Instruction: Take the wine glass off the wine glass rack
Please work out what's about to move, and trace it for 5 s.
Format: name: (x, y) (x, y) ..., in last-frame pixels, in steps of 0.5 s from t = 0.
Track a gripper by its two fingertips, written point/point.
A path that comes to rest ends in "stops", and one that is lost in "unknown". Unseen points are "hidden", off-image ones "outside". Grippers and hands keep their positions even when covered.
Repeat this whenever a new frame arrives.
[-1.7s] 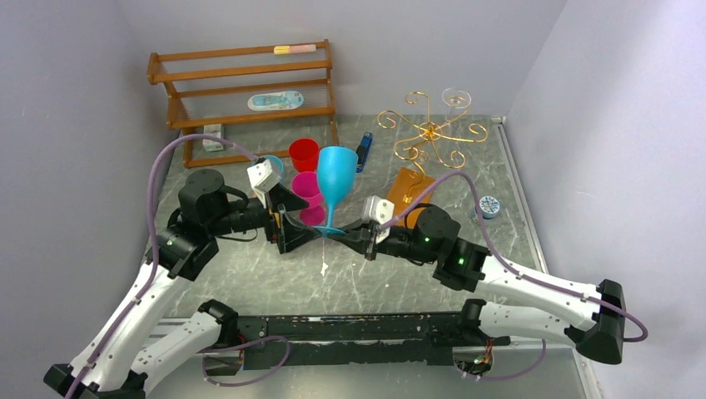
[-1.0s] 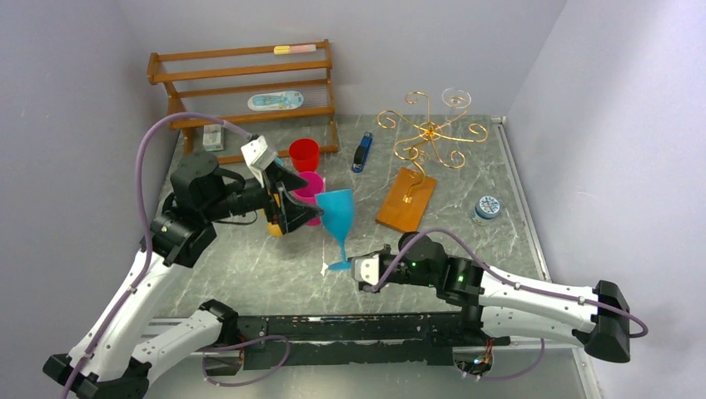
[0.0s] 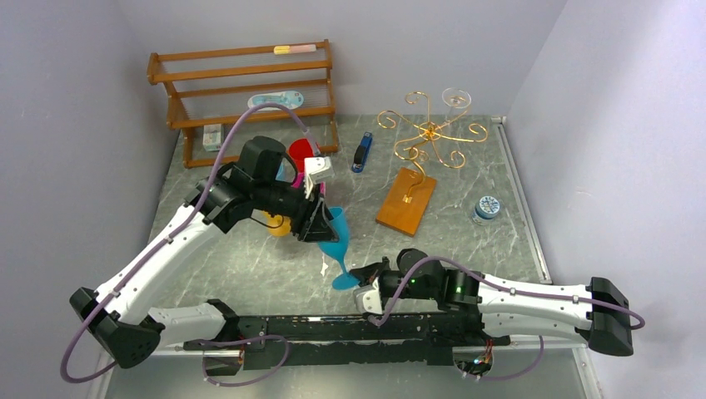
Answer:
blue plastic wine glass: (335, 241) (336, 241) (336, 241) (336, 240) (336, 239) (329, 229) (318, 233) (308, 234) (299, 234) (292, 235) (285, 236)
robot's left gripper: (337, 226)/(340, 239) (338, 229)/(340, 236) (337, 238)/(337, 239) (336, 242)/(336, 242) (335, 240)/(335, 241) (328, 230)/(329, 230) (323, 234)/(323, 235) (312, 231)/(313, 232) (308, 231)/(309, 231) (302, 233)/(303, 233) (294, 227)/(295, 227)
robot's right gripper: (350, 272)/(350, 272) (352, 270)/(352, 270) (354, 266)/(354, 266) (356, 267)/(355, 261) (359, 266)/(358, 256) (362, 262)/(363, 249) (368, 251)/(379, 233) (392, 236)/(417, 236) (417, 227)/(432, 238) (433, 211)/(444, 225) (450, 194)/(460, 210)

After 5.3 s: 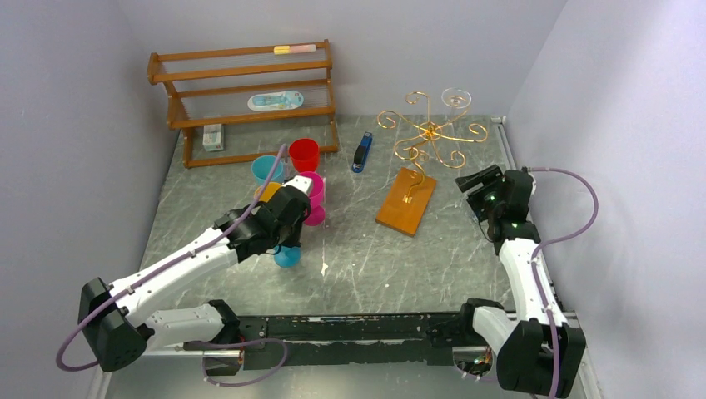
robot's left gripper: (296, 232)/(296, 232) (294, 229)/(295, 229) (288, 230)/(299, 234) (283, 224)/(308, 233) (278, 211)/(308, 221) stops
robot's right gripper: (458, 180)/(468, 198) (459, 169)/(466, 190) (480, 141)/(488, 163) (495, 112)/(507, 134) (478, 77)/(494, 95) (457, 89)/(469, 101) (459, 93)/(466, 99) (463, 91)/(466, 94) (465, 95)/(466, 96) (478, 93)/(478, 94) (483, 100)/(484, 101)

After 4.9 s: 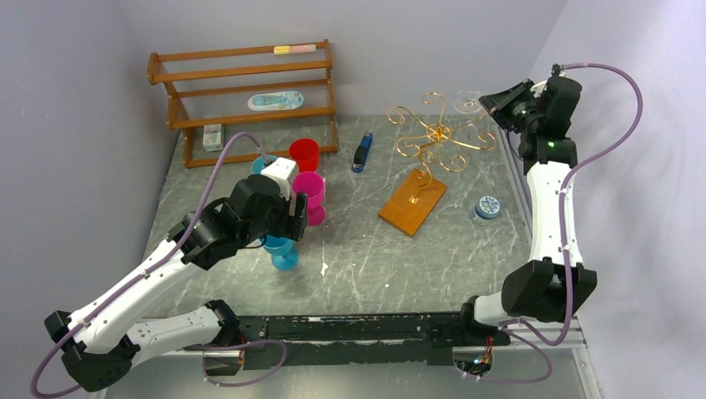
clear wine glass: (461, 119) (459, 120) (457, 121) (455, 120) (457, 107) (479, 98) (506, 107) (496, 148) (479, 178) (452, 198) (430, 207)
robot's left gripper: (279, 210)/(307, 220) (278, 210)/(307, 220) (279, 210)/(307, 220) (281, 209)/(310, 219) (282, 210)/(311, 220) (285, 211)/(313, 221) (289, 211)/(316, 222) (292, 208)/(319, 220) (301, 207)/(326, 220) (315, 207)/(337, 222) (362, 218)/(375, 232)
robot's right gripper: (482, 100)/(482, 101) (487, 103)/(488, 104) (485, 104)/(485, 104) (468, 103)/(469, 103) (469, 87)/(469, 88) (497, 72)/(498, 73) (531, 89)/(532, 90) (523, 133)/(524, 134) (498, 159)/(499, 160) (462, 184)/(463, 185) (440, 197)/(441, 197)

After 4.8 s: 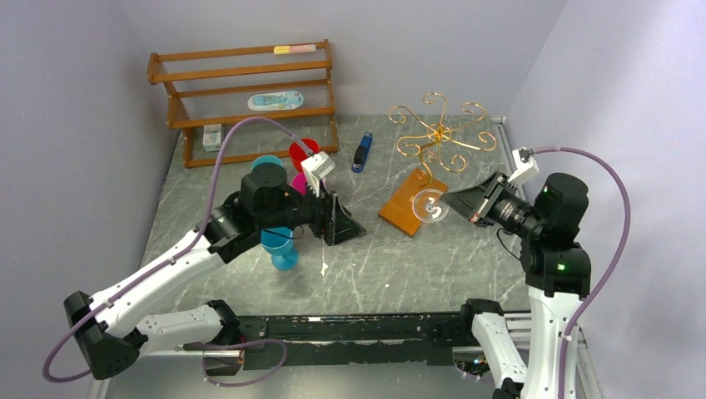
clear wine glass: (431, 206) (426, 209) (421, 212) (408, 214) (366, 206) (337, 191) (321, 179) (322, 182) (327, 185) stops
robot's left gripper: (352, 215)/(366, 231) (403, 225)/(412, 235) (414, 216)/(420, 220) (412, 217)/(413, 217) (367, 215)/(367, 216) (341, 199)/(341, 200) (329, 193)/(329, 194) (326, 204)/(326, 205) (330, 211)/(330, 212) stops
robot's right gripper: (443, 195)/(443, 196) (435, 200)/(436, 200) (430, 205)/(431, 205) (423, 206)/(427, 205) (400, 208)/(408, 206) (331, 226)/(345, 212) (338, 214)/(355, 197) (326, 225)/(335, 210) (328, 232)/(328, 227) stops

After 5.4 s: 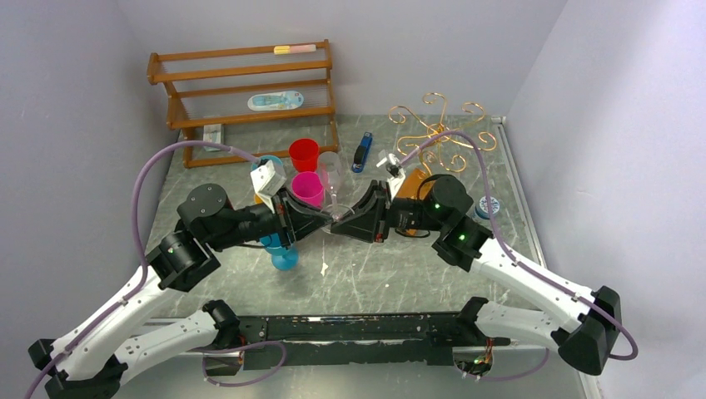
clear wine glass: (333, 188) (326, 187) (333, 194) (343, 209) (348, 222) (350, 222) (351, 226) (350, 228) (349, 224) (348, 216) (349, 212)
robot's left gripper: (331, 215)/(332, 215) (327, 208)/(334, 222) (305, 188)/(325, 218) (316, 181)/(337, 211) (344, 199)/(354, 225) (335, 185)/(342, 206) (343, 198)/(343, 208) (340, 207)/(339, 213) (338, 203)/(338, 207) (335, 197)/(335, 200) (340, 182)/(340, 201)
robot's right gripper: (331, 227)/(331, 223) (332, 224)/(332, 224) (343, 240)/(343, 239) (364, 261)/(364, 261) (369, 271)/(368, 270) (370, 269)/(370, 269) (372, 273)/(372, 272) (372, 268)/(371, 267) (374, 253)/(374, 252) (375, 241)/(375, 239) (372, 242)/(372, 242)

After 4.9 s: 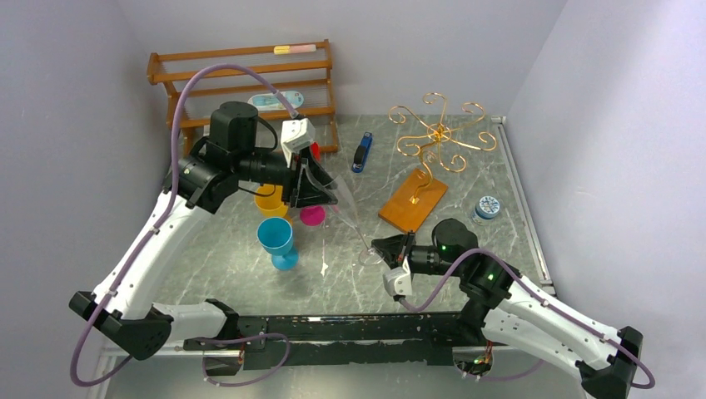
clear wine glass: (349, 213) (350, 208) (347, 212) (344, 215) (344, 216) (345, 217) (337, 204) (329, 221) (323, 222) (318, 220) (317, 217)
robot's left gripper: (338, 187)/(338, 201) (340, 170)/(341, 192) (338, 194)/(338, 196) (332, 200)/(332, 202) (332, 203)/(332, 205) (333, 203)/(333, 205) (330, 196)/(331, 198) (332, 232)/(333, 234) (332, 230)/(333, 231) (326, 227)/(328, 231) (320, 210)/(336, 231)
robot's right gripper: (372, 243)/(372, 242) (372, 240)/(372, 239) (370, 242)/(370, 242) (372, 243)/(372, 236) (378, 247)/(379, 236) (380, 250)/(382, 236) (383, 241)/(389, 224) (399, 217)/(415, 210) (432, 201)/(460, 210) (474, 179)/(496, 201) (508, 149)/(535, 174)

